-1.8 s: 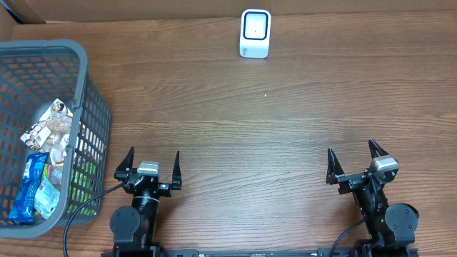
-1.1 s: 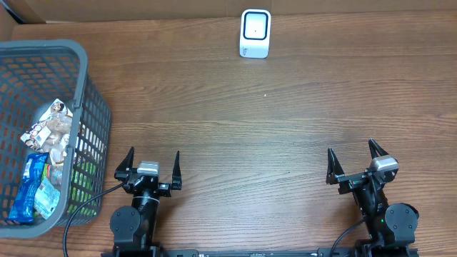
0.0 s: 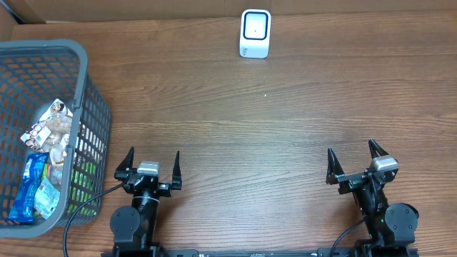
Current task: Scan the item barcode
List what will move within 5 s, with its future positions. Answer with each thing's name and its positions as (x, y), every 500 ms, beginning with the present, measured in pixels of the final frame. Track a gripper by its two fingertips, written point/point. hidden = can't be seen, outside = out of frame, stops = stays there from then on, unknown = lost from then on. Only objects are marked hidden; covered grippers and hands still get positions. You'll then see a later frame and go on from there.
robot's left gripper: (136, 149)/(174, 152) (136, 149)/(174, 152) (136, 149)/(174, 152) (134, 147)/(173, 149) (128, 146)/(170, 148) (127, 135)/(170, 140) (117, 102)/(162, 103) (91, 78)/(134, 66) outside/(24, 101) (34, 138)/(58, 113) (60, 145)/(83, 123)
robot's right gripper: (329, 149)/(368, 140) (329, 149)/(368, 140) (329, 150)/(367, 140) (326, 151)/(363, 140) (331, 151)/(370, 140) (337, 154)/(379, 140) (330, 126)/(368, 113) (311, 109)/(340, 100) (310, 111)/(339, 103) (313, 117)/(344, 112) (314, 116)/(345, 112)

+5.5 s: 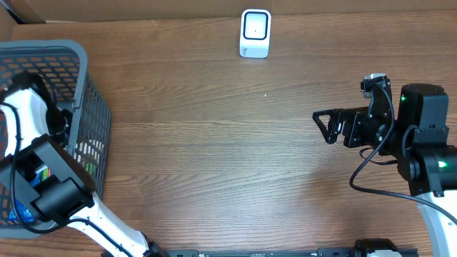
beige and brown snack pouch: (61, 137) (60, 133) (59, 130) (61, 126) (62, 124) (55, 118) (48, 121) (54, 140) (54, 140) (54, 140) (50, 136)
robot's left gripper: (74, 145)/(74, 145) (17, 92)/(17, 92) (14, 120)/(46, 89) (47, 137)/(74, 113) (65, 145)/(80, 133) (61, 134)/(61, 134) (21, 100)/(21, 100) (15, 126)/(49, 98) (45, 134)/(74, 113) (53, 137)/(80, 121) (72, 134)/(73, 133)

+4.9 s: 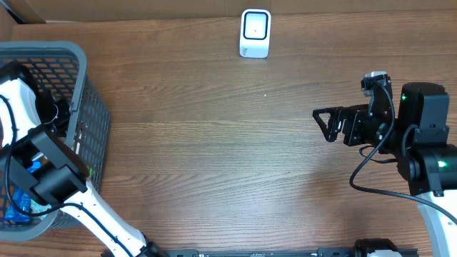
beige and brown snack pouch: (54, 140) (26, 108) (81, 82) (200, 103) (231, 127) stops
green candy bag: (64, 191) (64, 191) (64, 191) (64, 191) (64, 191) (64, 191) (64, 191) (64, 191) (64, 191) (61, 181) (56, 163)
robot's left gripper: (72, 133)/(73, 132) (31, 93)/(31, 92) (92, 43)/(93, 43) (219, 88)/(219, 88) (235, 118)/(246, 115) (179, 70)/(211, 61) (28, 120)/(66, 87) (39, 200)/(56, 163) (56, 210)/(70, 175) (68, 196)/(70, 192) (65, 166)/(65, 166)

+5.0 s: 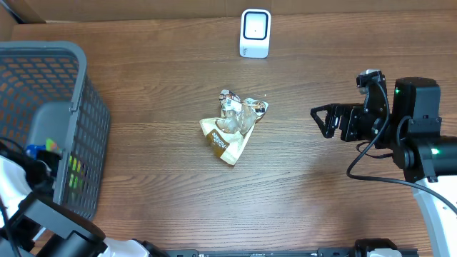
beige and brown snack pouch: (233, 127) (233, 127) (233, 127) (232, 125) (227, 119) stops
green candy bag: (59, 167) (26, 100) (148, 70) (239, 109) (264, 143) stops
small teal packet: hidden (57, 188) hidden (61, 188) (61, 188) (61, 188) (61, 188) (67, 191) (68, 192) (103, 168) (161, 127)
robot's left gripper: (68, 170)/(69, 170) (32, 105)/(32, 105) (158, 75)/(158, 75) (241, 119)/(244, 119) (223, 98)/(242, 101) (71, 90)/(97, 76) (16, 189)/(39, 150) (58, 200)/(75, 167) (73, 195)/(77, 187) (49, 154)/(49, 153) (101, 86)/(102, 86)
robot's right gripper: (312, 113)/(342, 109) (312, 113)/(342, 109) (312, 109)/(342, 105) (313, 98)/(344, 93) (313, 96)/(344, 92) (312, 100)/(343, 96) (312, 103)/(343, 100) stops

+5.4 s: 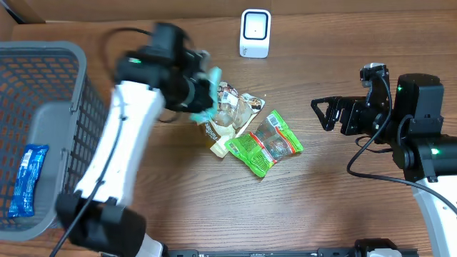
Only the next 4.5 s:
small teal packet: (207, 95) (229, 145) (215, 153) stops
robot's left gripper: (205, 102)/(206, 103) (217, 121)/(233, 123) (104, 85)/(134, 75) (1, 157)/(25, 123) (18, 171)/(35, 144) (21, 164)/(44, 145) (38, 168)/(53, 156) (24, 171)/(46, 155) (32, 165)/(41, 159) (49, 151)/(49, 151)
robot's right gripper: (312, 104)/(343, 101) (312, 104)/(343, 102) (312, 106)/(343, 104) (312, 106)/(343, 104) (311, 107)/(341, 105) (310, 108)/(339, 107) (309, 108)/(339, 107) (309, 109)/(339, 109) stops

